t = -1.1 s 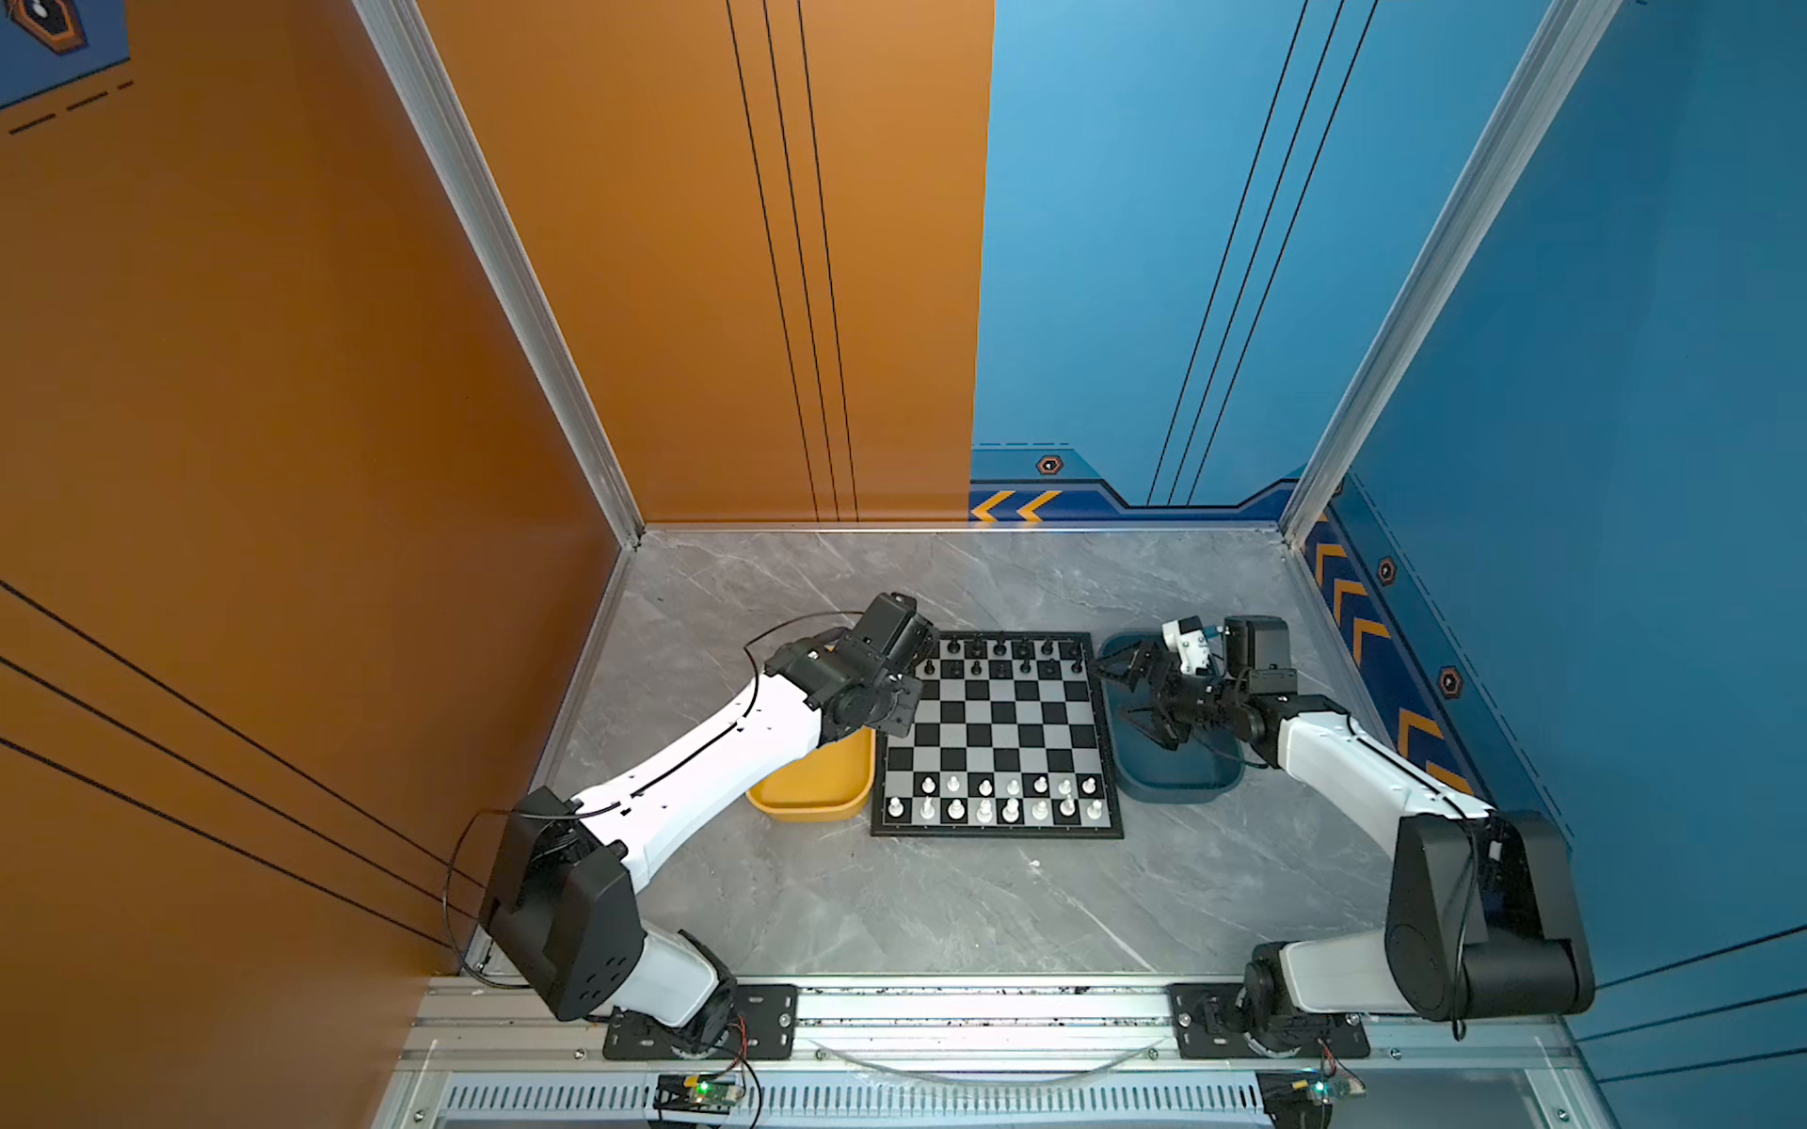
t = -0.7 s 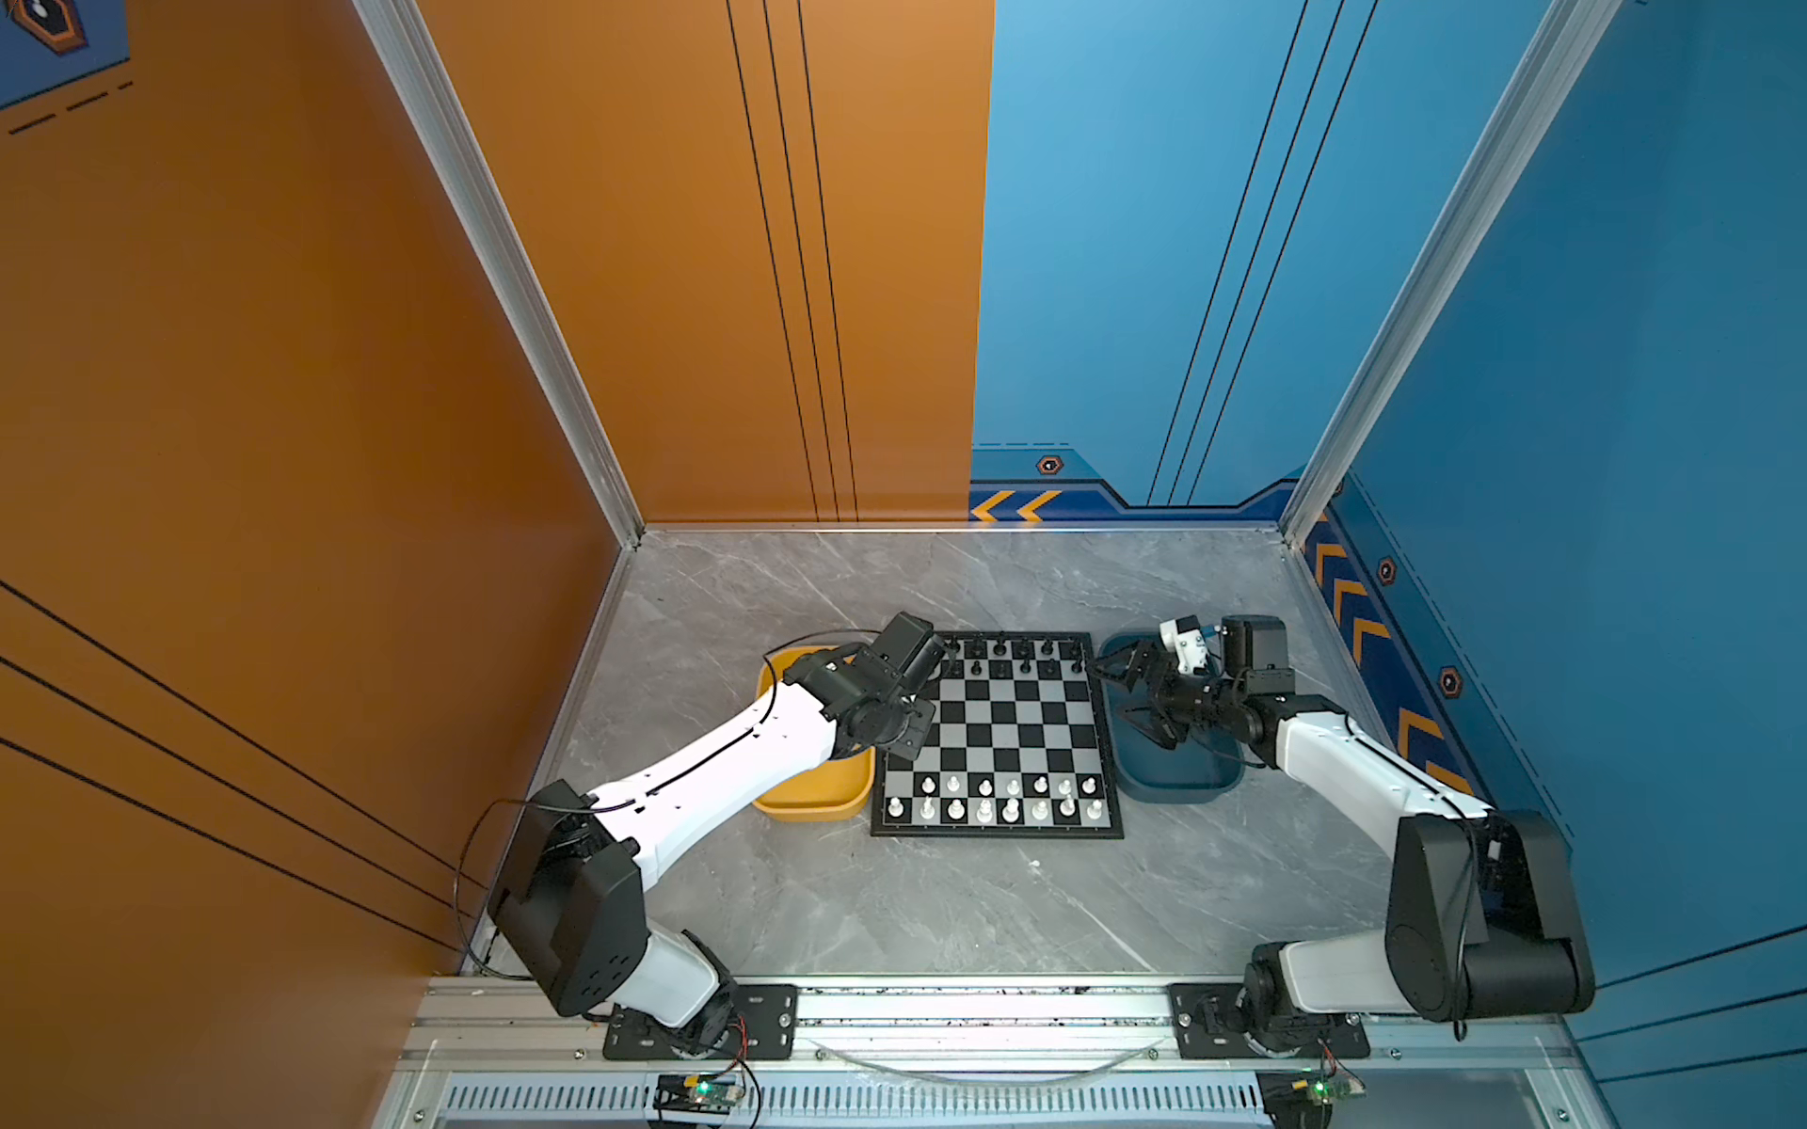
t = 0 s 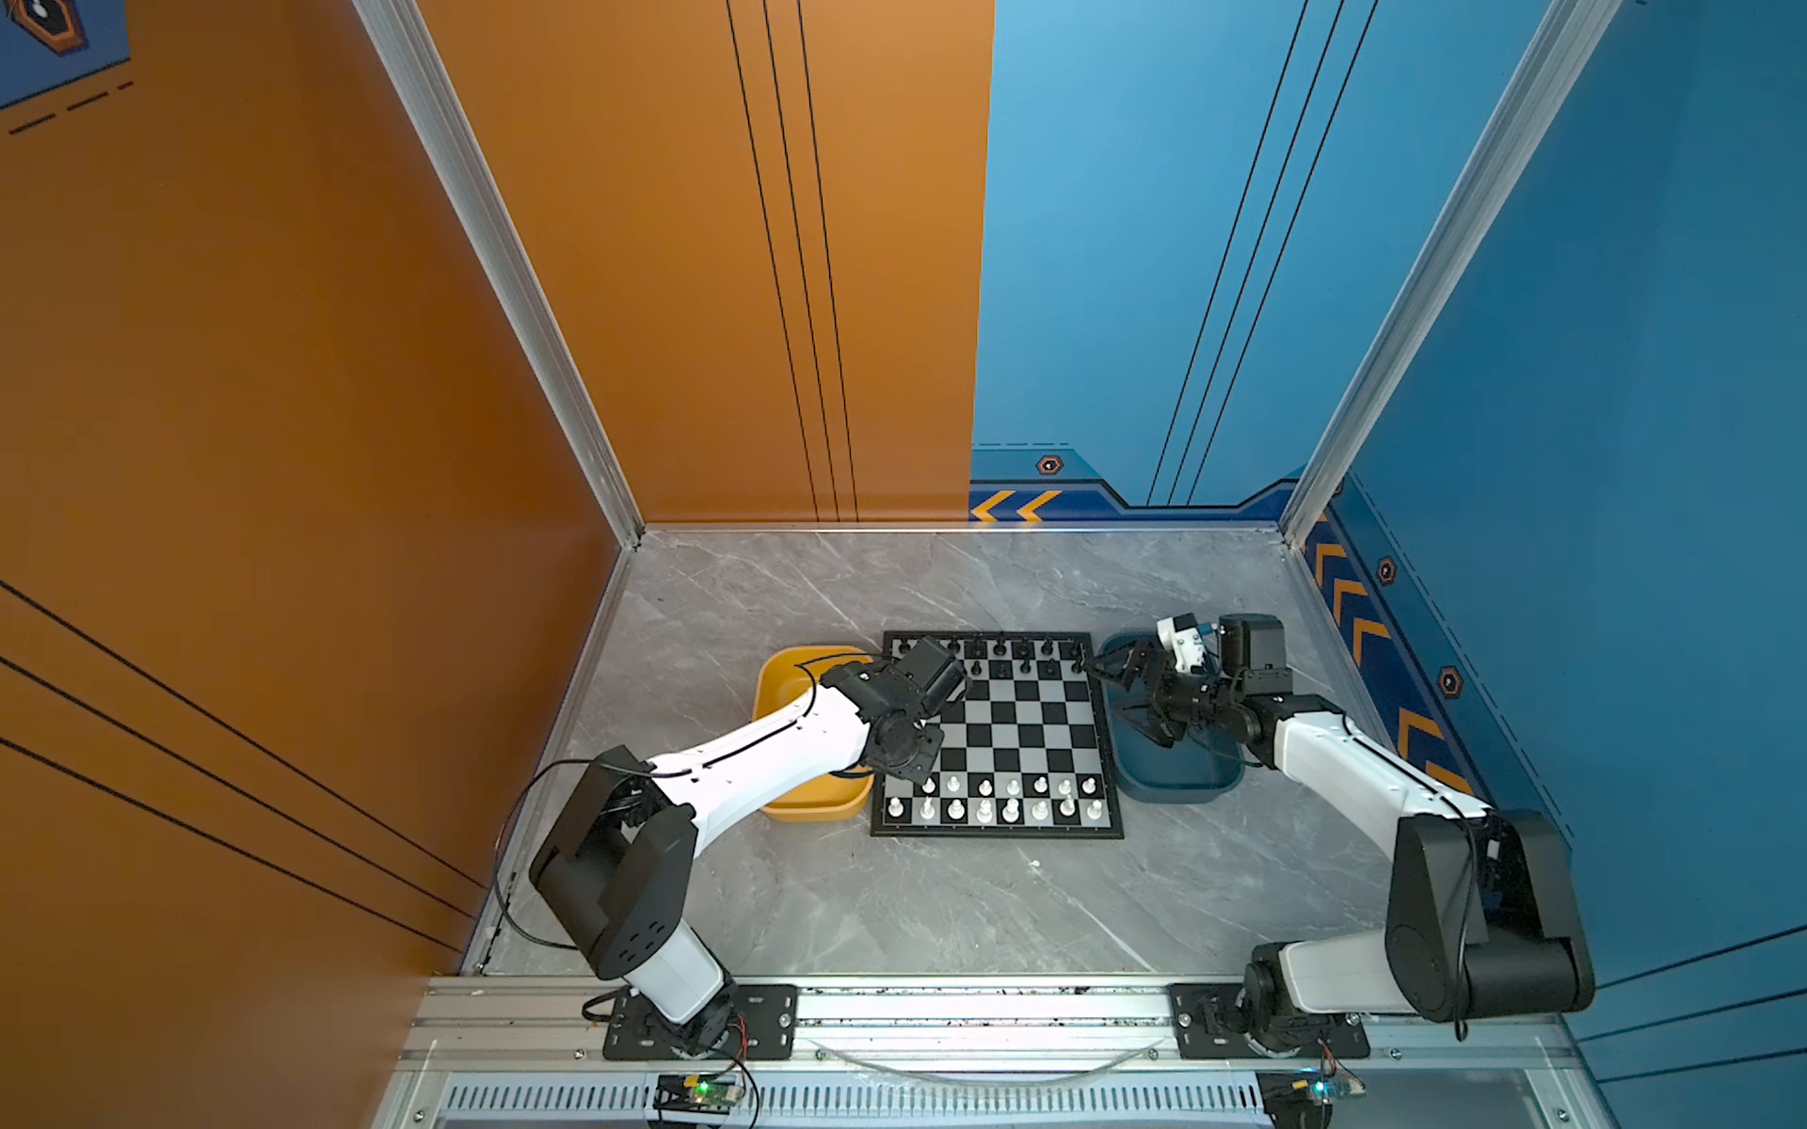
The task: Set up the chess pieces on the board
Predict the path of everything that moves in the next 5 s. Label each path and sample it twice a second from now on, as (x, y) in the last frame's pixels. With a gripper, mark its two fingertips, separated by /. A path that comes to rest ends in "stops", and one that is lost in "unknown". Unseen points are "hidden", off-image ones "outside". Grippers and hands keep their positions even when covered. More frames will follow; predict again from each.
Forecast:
robot's left gripper: (900, 755)/(904, 757) (899, 764)/(903, 766) (902, 770)/(906, 771) (902, 774)/(906, 776) (903, 778)/(908, 780) (903, 778)/(909, 779) (898, 781)/(911, 786) (895, 781)/(914, 788) (887, 755)/(916, 765) (831, 643)/(893, 656) (697, 661)/(779, 655)
robot's right gripper: (1085, 666)/(1112, 708) (1083, 666)/(1110, 708) (1082, 667)/(1109, 708) (1082, 667)/(1109, 708) (1082, 667)/(1109, 709) (1081, 668)/(1108, 710) (1081, 668)/(1108, 710) (1081, 668)/(1108, 710) (1081, 668)/(1108, 710) (1094, 637)/(1124, 675) (1222, 634)/(1290, 659)

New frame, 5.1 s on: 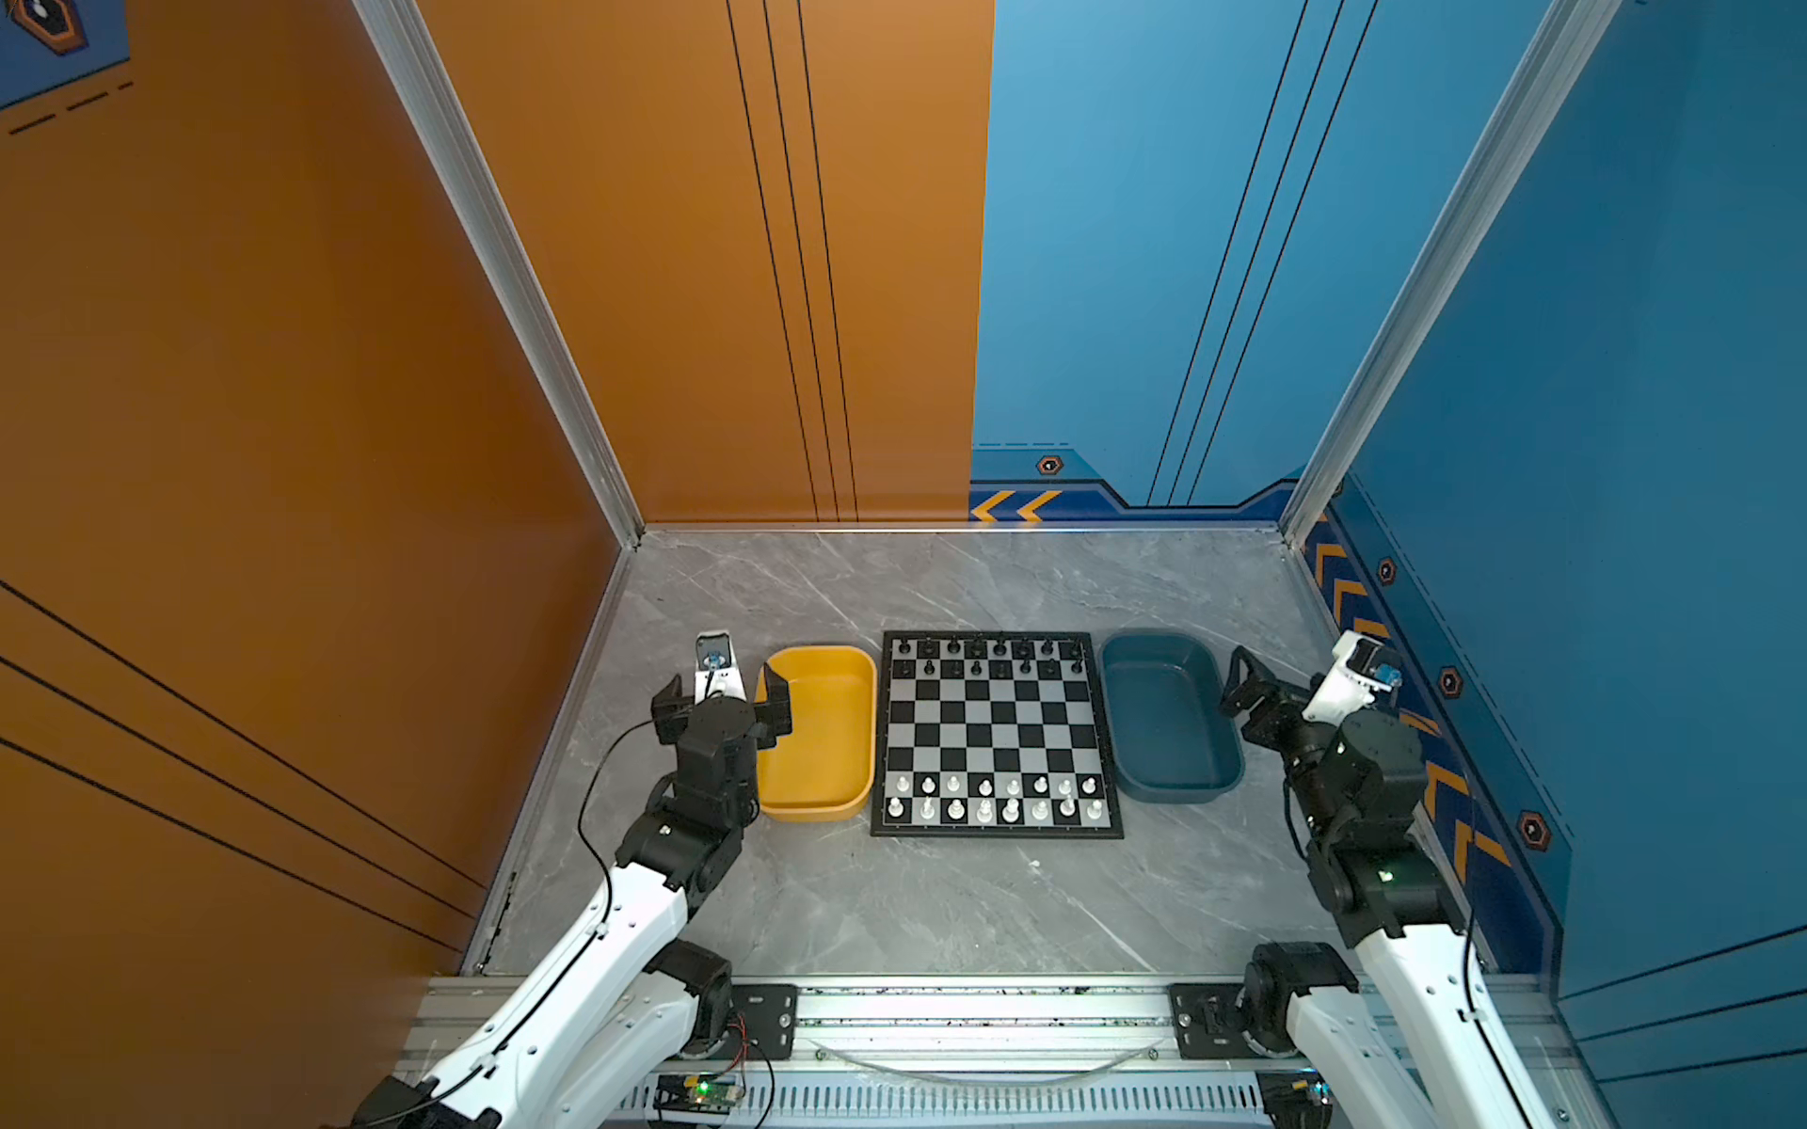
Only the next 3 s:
robot's right gripper: (1237, 651)/(1311, 678) (1222, 684)/(1298, 708) (1199, 681)/(1271, 699) (1185, 677)/(1257, 690) (1178, 669)/(1249, 679) stops

